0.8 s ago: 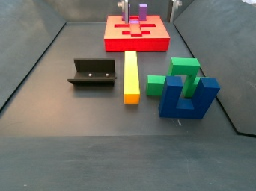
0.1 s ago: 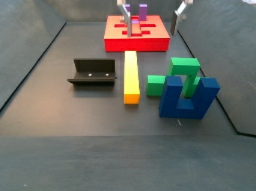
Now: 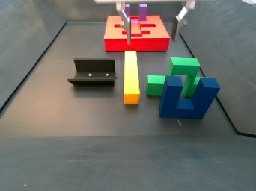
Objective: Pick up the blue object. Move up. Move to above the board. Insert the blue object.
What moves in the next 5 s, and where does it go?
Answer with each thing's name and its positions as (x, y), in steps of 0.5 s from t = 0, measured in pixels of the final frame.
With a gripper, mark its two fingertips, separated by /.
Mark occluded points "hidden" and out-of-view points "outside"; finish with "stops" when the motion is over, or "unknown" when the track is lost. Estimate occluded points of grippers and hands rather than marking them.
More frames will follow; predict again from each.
gripper: (129, 41)/(171, 41) (134, 73)/(176, 73) (142, 77)/(185, 77) (150, 79)/(192, 79) (150, 85)/(191, 84) (151, 90)/(190, 88) (149, 90)/(188, 89) (149, 89)/(187, 88) (149, 90)/(188, 89) (159, 88)/(176, 88) (156, 87)/(174, 87)

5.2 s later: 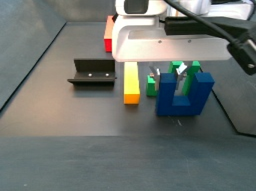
blue U-shaped block: (184, 95) (193, 69) (203, 42) (212, 16) hidden hidden hidden hidden hidden (138, 3) (136, 9)
gripper: (156, 86)/(173, 86) (155, 85)/(172, 85) (158, 68)/(177, 68) outside outside outside outside outside outside outside outside

